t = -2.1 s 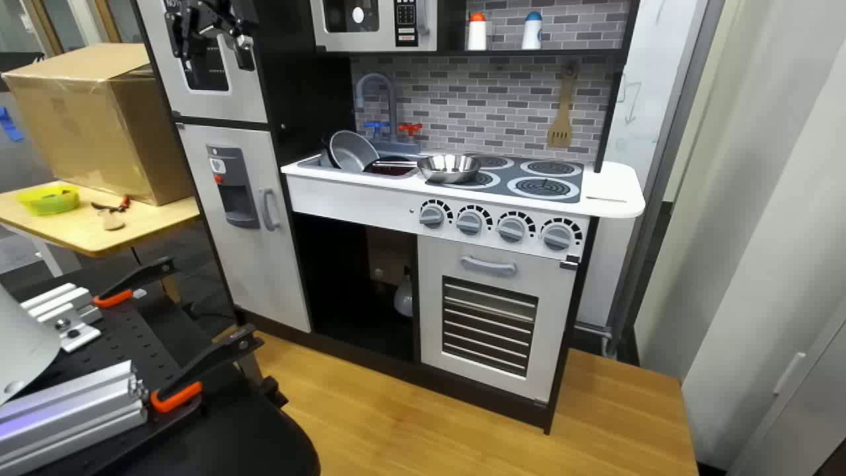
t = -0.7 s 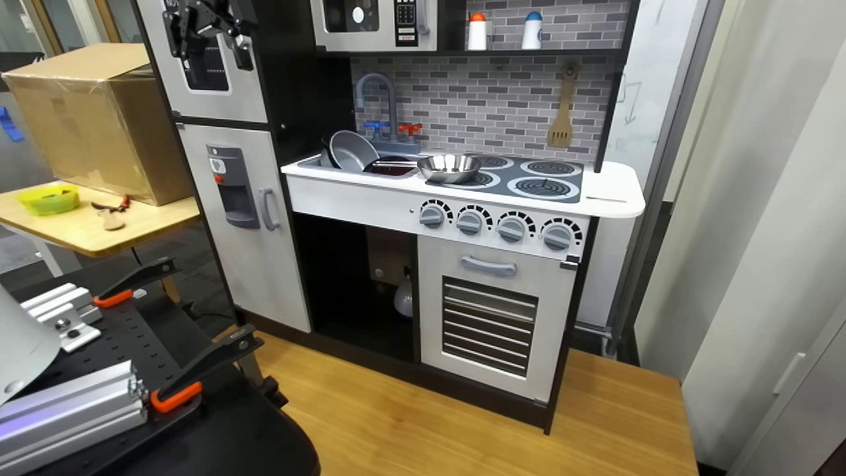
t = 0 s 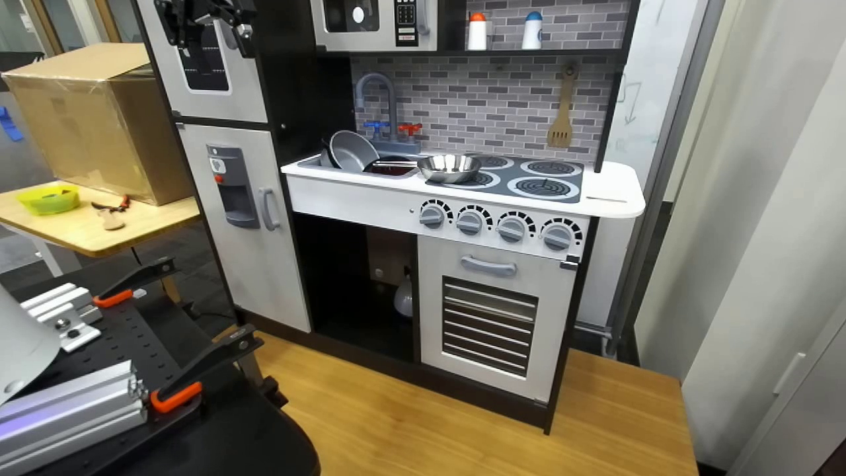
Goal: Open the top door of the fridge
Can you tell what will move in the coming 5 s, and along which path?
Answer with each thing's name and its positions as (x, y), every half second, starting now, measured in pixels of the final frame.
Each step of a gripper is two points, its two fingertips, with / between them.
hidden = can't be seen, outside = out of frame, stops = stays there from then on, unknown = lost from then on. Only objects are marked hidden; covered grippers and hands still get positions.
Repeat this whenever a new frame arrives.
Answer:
black robot gripper: (186, 58)/(249, 57) (180, 47)/(231, 33) (163, 33)/(215, 22) (170, 30)/(221, 17) (177, 25)/(226, 13) (178, 9)/(223, 0) (176, 13)/(223, 1) (175, 15)/(222, 3) (177, 7)/(224, 1) (180, 1)/(226, 1) (186, 12)/(232, 9)

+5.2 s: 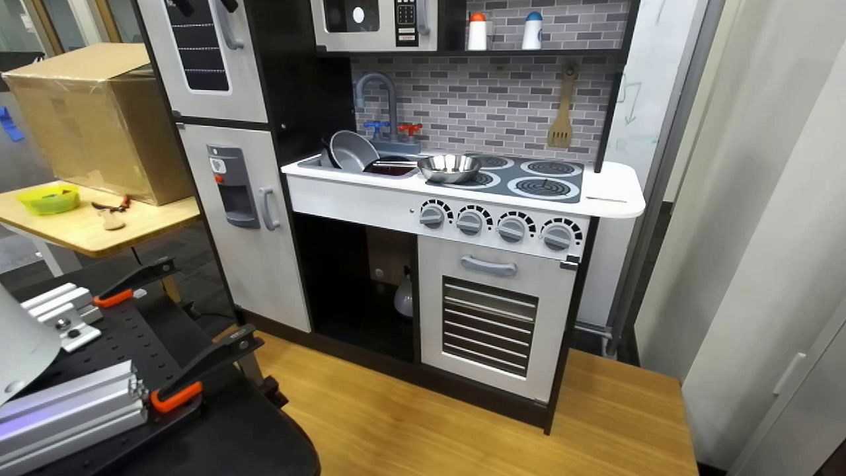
gray fridge door with chalkboard: (204, 52) (204, 52) (204, 52) (204, 52) (204, 52) (204, 52) (204, 52) (200, 52) (192, 53) (179, 53) (160, 54)
black robot gripper: (188, 16)/(234, 12) (198, 31)/(243, 27) (198, 38)/(245, 33) (199, 31)/(245, 23) (210, 37)/(245, 31) (223, 42)/(243, 38) (231, 44)/(240, 41) (223, 44)/(231, 40) (207, 41)/(215, 37) (182, 40)/(190, 36) (139, 39)/(147, 35)

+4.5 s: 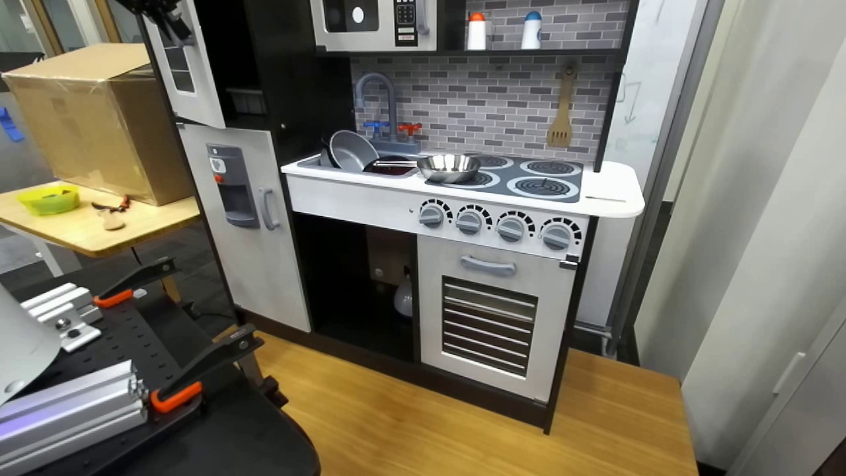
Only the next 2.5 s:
gray fridge door with chalkboard: (178, 53) (159, 54) (149, 55) (148, 55) (151, 55) (154, 54)
black robot gripper: (180, 40)/(188, 36) (136, 38)/(144, 34) (107, 29)/(124, 23) outside outside outside

